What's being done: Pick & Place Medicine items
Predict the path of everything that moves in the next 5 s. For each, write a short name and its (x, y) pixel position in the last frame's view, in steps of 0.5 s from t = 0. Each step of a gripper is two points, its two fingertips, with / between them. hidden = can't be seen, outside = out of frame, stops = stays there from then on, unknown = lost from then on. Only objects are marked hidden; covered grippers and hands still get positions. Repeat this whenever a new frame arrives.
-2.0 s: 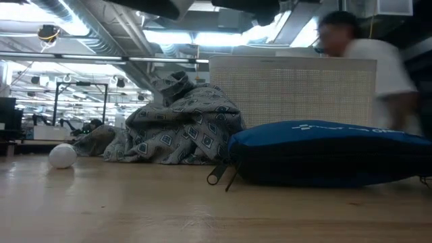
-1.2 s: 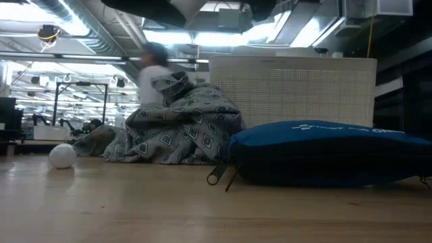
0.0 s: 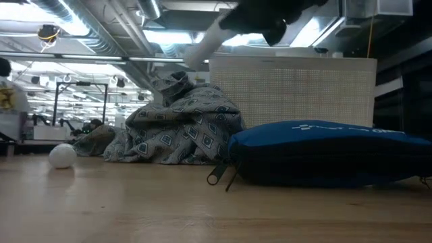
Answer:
white tube-shaped medicine container: (211, 39) (312, 20) hidden hidden hidden hidden hidden hidden hidden hidden hidden
dark gray plastic bin: hidden hidden hidden hidden hidden hidden (393, 132) (400, 134) (415, 135) stops
robot's left gripper: outside outside outside outside outside outside outside outside outside outside (109, 26)/(98, 18)
robot's right gripper: (221, 19)/(222, 23) outside outside outside outside outside outside outside outside outside outside

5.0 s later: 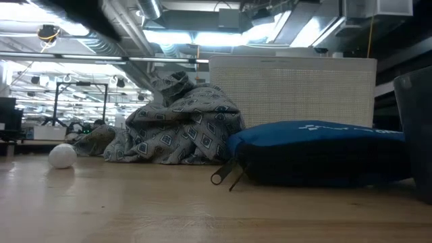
white plastic bottle: (63, 156) (63, 156) (64, 156) (69, 156) (112, 125) (142, 44) hidden hidden hidden hidden (171, 14)
robot's left gripper: (109, 26)/(98, 18) (79, 110)/(58, 119) (62, 145)/(32, 154) (72, 161)/(42, 172) (92, 145)/(88, 147) (141, 13)/(140, 13) outside outside outside outside outside
robot's right gripper: outside outside outside outside/(234, 14) outside/(231, 14) outside outside outside outside outside outside

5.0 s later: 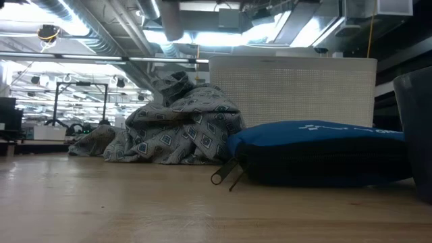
white plastic bottle: (171, 14) (257, 28) (422, 15) hidden hidden hidden hidden hidden hidden hidden hidden
robot's right gripper: outside (240, 7)/(237, 16) outside outside outside outside outside outside outside outside outside

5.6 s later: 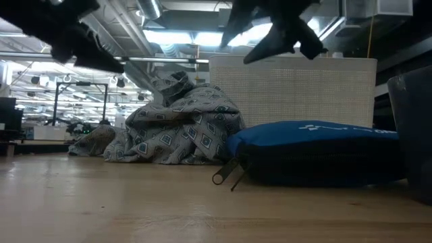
blue first aid pouch: (331, 153) (331, 153) (331, 153) (331, 153) (329, 151) (320, 144) (314, 147) (308, 149) (304, 151) stops
gray patterned cloth: (173, 126) (173, 126) (173, 126) (173, 127) (171, 129) (168, 127) (162, 111) (157, 94) (157, 70) (164, 33) (196, 9)
robot's left gripper: (122, 59)/(121, 62) (127, 89)/(130, 92) (121, 117)/(126, 119) (120, 121)/(127, 122) (129, 133)/(135, 134) (151, 140)/(153, 138) (167, 128)/(167, 128) (166, 92)/(166, 92) (150, 28)/(150, 28) outside outside
robot's right gripper: (223, 37)/(246, 52) (219, 58)/(244, 72) (207, 60)/(232, 75) (187, 108)/(212, 120) (186, 122)/(211, 135) (178, 125)/(199, 137) (170, 118)/(171, 119) (143, 79)/(143, 79) (126, 45)/(126, 45) outside outside

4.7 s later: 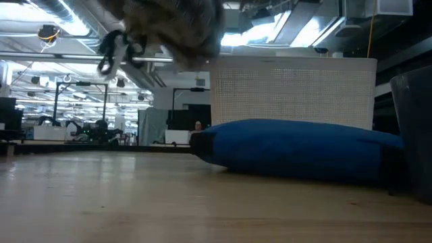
gray patterned cloth: (167, 19) (215, 5) (257, 30) (257, 38) (266, 41) (276, 41) (278, 41) (280, 58) (282, 80) (283, 98) hidden
robot's left gripper: outside outside outside outside outside outside outside (271, 29)/(271, 29) (277, 50)/(277, 50) (277, 57)/(277, 56) (273, 58)/(271, 53)
robot's right gripper: outside outside outside outside (258, 6)/(258, 6) (264, 4)/(264, 4) (269, 5)/(269, 5) (284, 40)/(284, 40) (294, 84)/(294, 84) (301, 99)/(303, 99) (295, 80)/(307, 77)

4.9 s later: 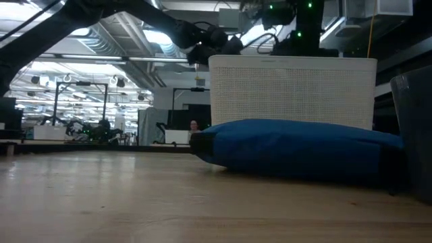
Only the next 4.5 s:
robot's left gripper: (274, 63)/(272, 58) (268, 35)/(266, 29) (260, 16)/(260, 12) outside outside outside outside outside outside (96, 7)/outside
robot's right gripper: (298, 86)/(310, 83) (284, 53)/(299, 52) (275, 19)/(288, 19) outside outside outside outside outside outside outside

